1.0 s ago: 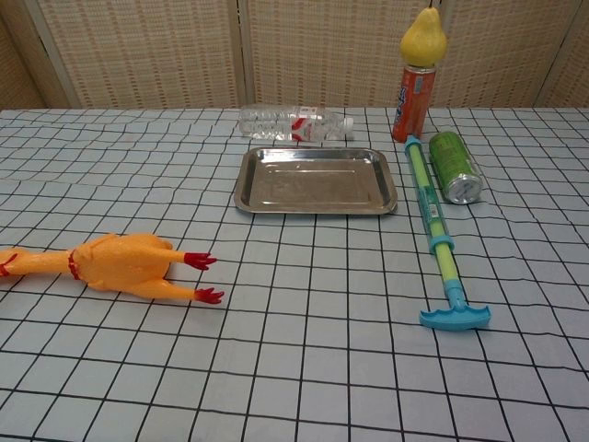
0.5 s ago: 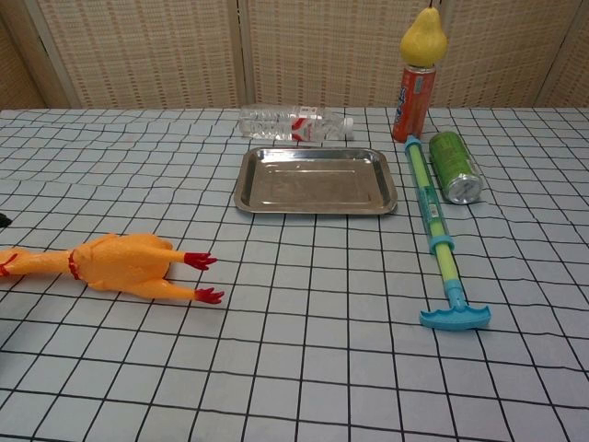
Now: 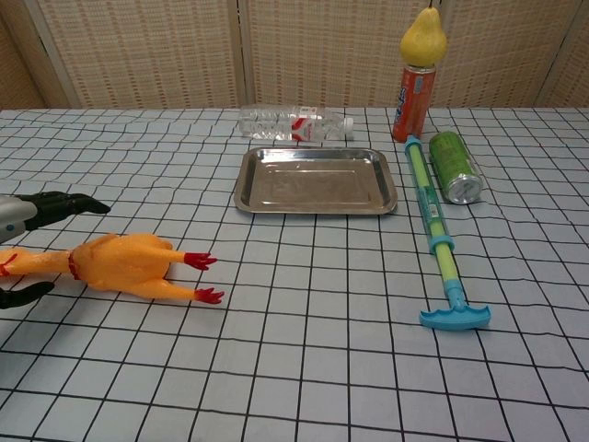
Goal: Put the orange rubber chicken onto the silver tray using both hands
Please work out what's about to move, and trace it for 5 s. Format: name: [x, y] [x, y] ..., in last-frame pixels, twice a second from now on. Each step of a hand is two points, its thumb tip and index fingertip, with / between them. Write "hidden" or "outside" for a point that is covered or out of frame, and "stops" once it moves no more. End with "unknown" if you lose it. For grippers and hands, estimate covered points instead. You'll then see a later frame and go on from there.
orange rubber chicken: [109, 264] [109, 264] [118, 263] [133, 244] [162, 233] [221, 234] [259, 230] [268, 223] [265, 209] [268, 203] [275, 192]
left robot hand: [53, 285]/[109, 210] [81, 280]/[128, 218] [93, 275]/[123, 233] [106, 253]/[130, 216] [136, 247]/[157, 202] [191, 248]/[213, 200] [227, 241]/[246, 193] [235, 233]/[252, 184] [232, 224]/[248, 172] [234, 218]/[248, 165] [239, 213]/[250, 156]
right robot hand: outside outside outside outside [553, 278]/[481, 163] [394, 279]/[334, 167] [347, 270]/[304, 177] [330, 260]/[302, 185] [323, 239]/[299, 168] [323, 246]/[290, 159] [318, 239]/[273, 144]

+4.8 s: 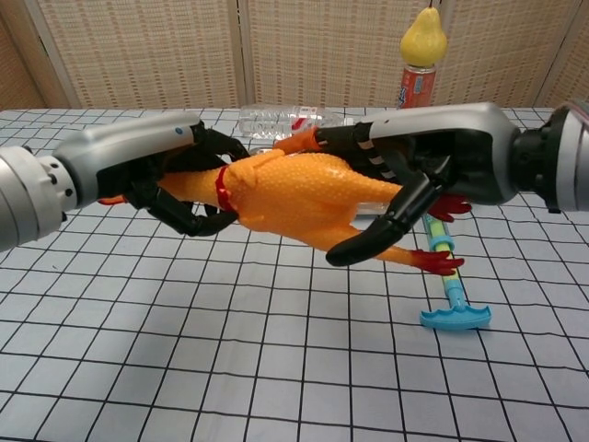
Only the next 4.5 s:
orange rubber chicken: [272, 196] [278, 187] [279, 187] [266, 177] [268, 164] [289, 166] [294, 162] [286, 161] stops
silver tray: [316, 180] [316, 180] [316, 180] [316, 180] [316, 180] [316, 180] [329, 180] stops
left robot hand: [237, 215]/[250, 159] [242, 211]/[250, 150] [241, 210]/[248, 150] [219, 196]/[224, 150] [222, 180]/[222, 147] [249, 179]/[247, 151] [265, 176]/[269, 148] [283, 152]/[287, 112] [147, 172]/[167, 114] [8, 198]/[43, 124]
right robot hand: [326, 258]/[273, 147] [307, 210]/[272, 139] [305, 197]/[278, 140] [354, 192]/[301, 82] [538, 174]/[462, 52] outside outside outside outside outside

